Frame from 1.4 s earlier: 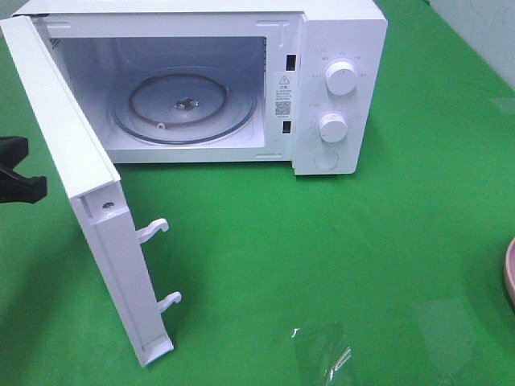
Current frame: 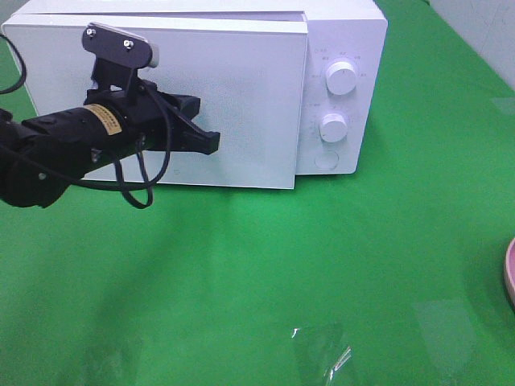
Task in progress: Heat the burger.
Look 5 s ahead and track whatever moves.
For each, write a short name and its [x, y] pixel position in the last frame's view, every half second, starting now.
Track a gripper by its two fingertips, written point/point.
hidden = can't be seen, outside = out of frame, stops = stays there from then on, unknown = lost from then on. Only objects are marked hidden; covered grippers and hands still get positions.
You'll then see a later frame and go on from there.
black robot gripper: [199, 105]/[218, 142] [222, 103]/[243, 139] [246, 101]/[268, 136] [270, 123]/[286, 155] [295, 162]/[298, 189] [271, 221]/[266, 267] [167, 190]/[165, 255] outside outside outside outside

